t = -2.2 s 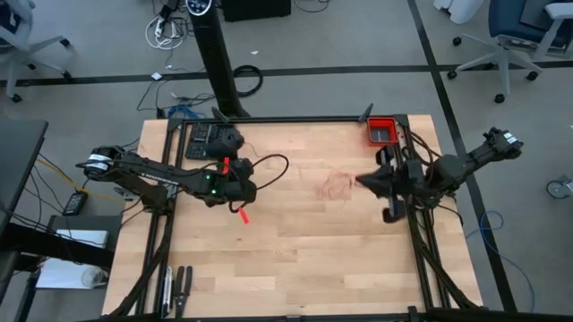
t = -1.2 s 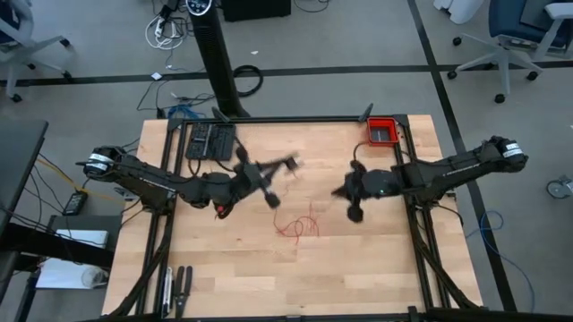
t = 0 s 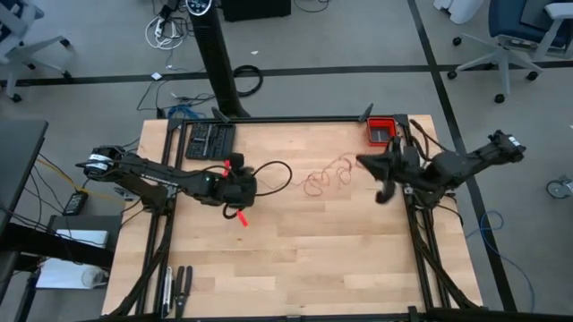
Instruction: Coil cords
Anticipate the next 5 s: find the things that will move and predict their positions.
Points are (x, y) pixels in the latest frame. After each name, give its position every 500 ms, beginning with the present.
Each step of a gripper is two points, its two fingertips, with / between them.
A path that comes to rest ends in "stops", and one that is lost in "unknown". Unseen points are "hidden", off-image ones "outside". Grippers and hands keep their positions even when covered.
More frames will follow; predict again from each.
thin red cord: (324, 177) (309, 214) (309, 226) (309, 223) (305, 220) (301, 224) (307, 218) (329, 185) (340, 165) (329, 207) (354, 197)
small black spool: (244, 176) (253, 143) (278, 159) (300, 194) (290, 179) (265, 145) (252, 151) (253, 178) (253, 179) (245, 143) (239, 143)
robot's left gripper: (248, 171)/(248, 171) (247, 137)/(248, 137) (275, 149)/(275, 149) (296, 196)/(296, 197) (292, 179)/(292, 180) (258, 141)/(259, 141) (251, 146)/(252, 147) (257, 177)/(257, 177) (256, 175)/(256, 176) (247, 145)/(247, 145) (241, 146)/(241, 146)
robot's right gripper: (357, 157)/(357, 157) (358, 225)/(358, 225) (327, 223)/(327, 223) (331, 181)/(331, 181) (329, 186)/(329, 186) (328, 226)/(328, 226) (359, 227)/(359, 227) (367, 161)/(367, 161) (364, 150)/(364, 149) (370, 188)/(370, 188) (404, 190)/(404, 190)

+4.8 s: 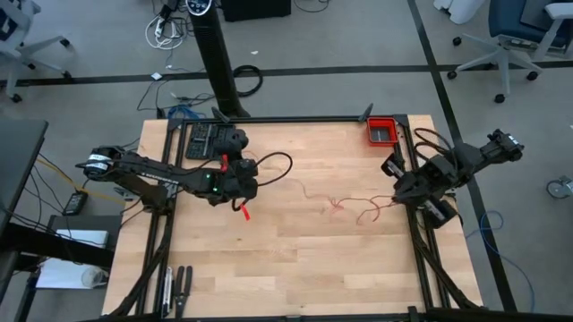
thin red cord: (349, 203) (362, 187) (374, 173) (384, 163) (387, 170) (388, 174) (389, 174) (384, 171) (369, 169) (355, 167) (344, 176)
small black spool: (238, 139) (240, 150) (239, 146) (237, 142) (232, 137) (227, 134) (225, 138) (232, 156) (249, 179) (266, 185) (270, 178)
robot's left gripper: (240, 141)/(240, 141) (244, 151)/(244, 152) (244, 151)/(244, 152) (237, 141)/(237, 142) (235, 137)/(235, 137) (229, 131)/(229, 131) (229, 141)/(229, 141) (237, 159)/(238, 159) (247, 179)/(247, 179) (266, 183)/(267, 184) (271, 168)/(271, 169)
robot's right gripper: (394, 199)/(394, 199) (430, 157)/(430, 157) (475, 121)/(475, 121) (456, 144)/(456, 144) (474, 152)/(474, 152) (480, 163)/(480, 163) (492, 162)/(492, 162) (484, 145)/(484, 145) (453, 127)/(453, 127) (400, 128)/(400, 128) (362, 156)/(362, 156)

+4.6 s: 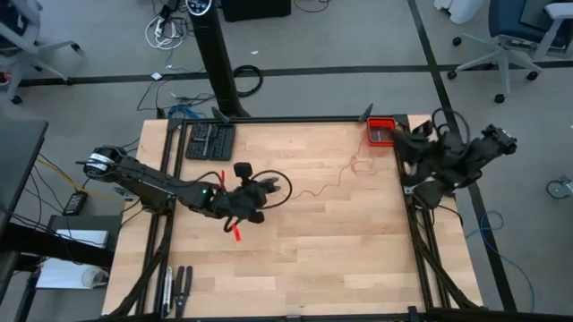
thin red cord: (352, 166) (342, 179) (332, 191) (321, 204) (319, 211) (318, 214) (318, 214) (317, 215) (314, 218) stops
small black spool: (269, 186) (270, 177) (270, 167) (270, 157) (270, 156) (269, 156) (269, 156) (267, 153) (263, 144) (267, 143) (275, 151)
robot's left gripper: (270, 182)/(270, 183) (269, 163)/(269, 164) (267, 158)/(267, 158) (266, 159)/(266, 159) (265, 157)/(266, 158) (264, 156)/(265, 157) (264, 156)/(265, 157) (262, 154)/(262, 155) (259, 144)/(259, 144) (262, 139)/(262, 139) (281, 158)/(281, 158)
robot's right gripper: (390, 133)/(390, 133) (357, 164)/(357, 164) (341, 204)/(342, 203) (348, 247)/(348, 238) (330, 225)/(331, 215) (328, 211)/(328, 202) (327, 204)/(327, 201) (328, 209)/(328, 209) (321, 226)/(321, 226) (323, 251)/(323, 251) (325, 248)/(325, 248)

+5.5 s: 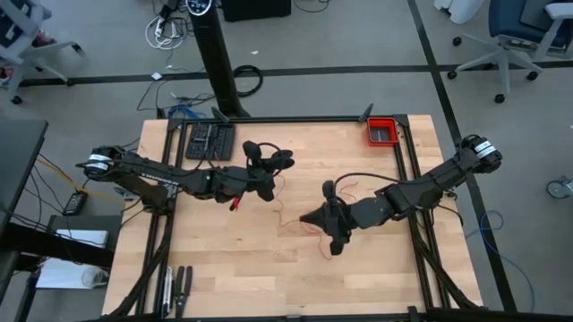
thin red cord: (311, 221) (305, 224) (304, 225) (319, 216) (329, 202) (330, 196) (331, 196) (333, 195) stops
small black spool: (284, 159) (275, 163) (261, 156) (263, 160) (261, 162) (244, 154) (233, 150) (225, 147) (232, 155) (253, 166) (267, 164)
robot's left gripper: (282, 159)/(282, 159) (275, 162)/(275, 163) (263, 156)/(263, 156) (264, 160)/(264, 160) (263, 163)/(263, 163) (248, 154)/(248, 154) (239, 151)/(239, 151) (236, 149)/(237, 149) (236, 154)/(236, 154) (261, 160)/(261, 160) (270, 160)/(270, 161)
robot's right gripper: (302, 220)/(302, 220) (298, 220)/(298, 220) (301, 225)/(301, 225) (328, 200)/(328, 200) (352, 172)/(352, 172) (357, 164)/(357, 164) (358, 161)/(358, 161) (366, 159)/(366, 159) (374, 152)/(374, 152) (376, 153)/(376, 153) (380, 153)/(380, 153)

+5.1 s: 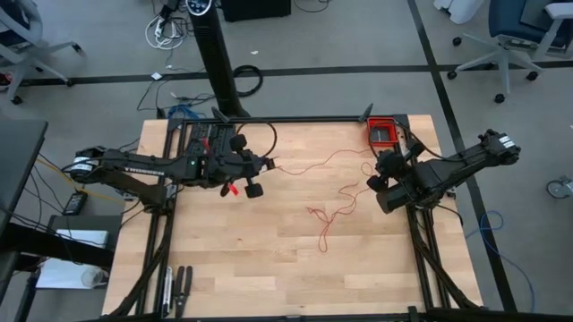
thin red cord: (337, 195) (338, 194) (338, 193) (333, 192) (324, 194) (314, 199) (310, 203) (307, 205) (306, 206) (307, 208) (312, 207)
small black spool: (269, 164) (268, 174) (271, 159) (268, 134) (259, 116) (256, 112) (263, 120) (274, 131) (280, 137) (283, 145) (288, 160)
robot's left gripper: (268, 160)/(268, 160) (262, 172)/(262, 172) (265, 149)/(265, 149) (261, 128)/(261, 129) (248, 111)/(248, 111) (249, 113)/(249, 113) (257, 116)/(257, 116) (271, 129)/(271, 129) (271, 129)/(271, 129) (277, 141)/(277, 141) (285, 154)/(285, 154)
robot's right gripper: (381, 152)/(381, 152) (387, 147)/(387, 147) (384, 154)/(384, 154) (371, 161)/(371, 161) (336, 178)/(336, 178) (310, 199)/(310, 199) (304, 208)/(304, 208) (296, 212)/(296, 212) (289, 207)/(289, 207) (288, 206)/(288, 206) (289, 190)/(289, 190)

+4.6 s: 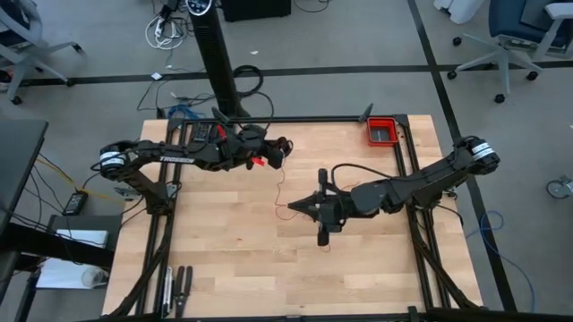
thin red cord: (307, 208) (314, 207) (318, 203) (319, 201) stops
small black spool: (284, 147) (289, 164) (294, 170) (303, 171) (304, 173) (306, 177) (306, 182) (306, 172) (300, 149) (289, 129) (280, 113)
robot's left gripper: (278, 143)/(278, 143) (286, 158)/(286, 158) (292, 166)/(292, 166) (299, 164)/(299, 165) (300, 168)/(300, 168) (302, 171)/(302, 171) (303, 175)/(303, 176) (301, 166)/(301, 166) (294, 144)/(295, 145) (272, 122)/(273, 122) (270, 111)/(271, 111)
robot's right gripper: (289, 205)/(289, 205) (289, 187)/(289, 187) (306, 170)/(306, 170) (309, 165)/(309, 165) (317, 155)/(317, 155) (324, 157)/(324, 157) (328, 156)/(328, 156) (326, 162)/(326, 162) (336, 161)/(336, 161) (335, 173)/(335, 173) (329, 192)/(329, 192)

